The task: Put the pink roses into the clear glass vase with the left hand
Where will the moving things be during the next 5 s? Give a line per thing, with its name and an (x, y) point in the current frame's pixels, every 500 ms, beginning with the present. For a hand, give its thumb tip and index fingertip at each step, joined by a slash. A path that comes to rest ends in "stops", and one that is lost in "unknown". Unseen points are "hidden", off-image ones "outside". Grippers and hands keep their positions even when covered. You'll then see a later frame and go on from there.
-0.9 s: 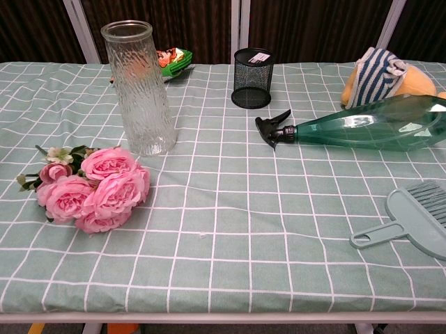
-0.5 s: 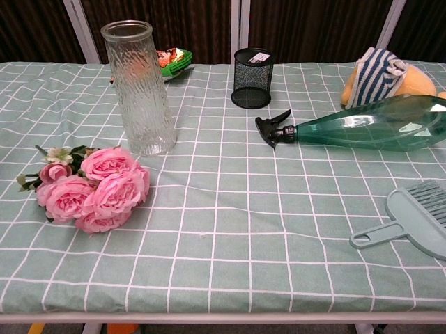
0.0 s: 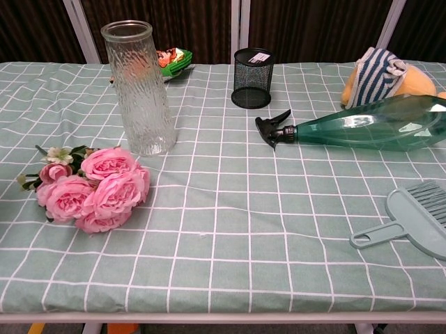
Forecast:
pink rose bouquet: (85, 189) (85, 189) (85, 189) (85, 189) (85, 189) (71, 189) (54, 166) hidden hidden hidden hidden
left robot hand: outside (15, 222)/(77, 120) (63, 224)/(130, 134) (79, 236)/(148, 155) (89, 235)/(149, 174) (95, 213)/(132, 172) (85, 184)/(113, 146) outside outside outside outside

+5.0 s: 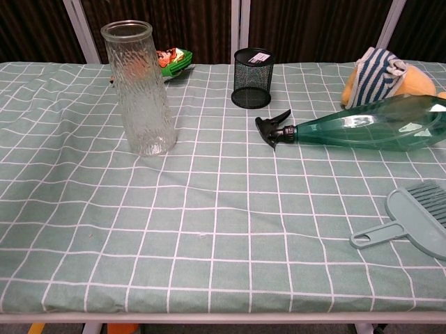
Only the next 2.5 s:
pink rose bouquet: hidden (101, 7) (111, 14) (121, 26) stops

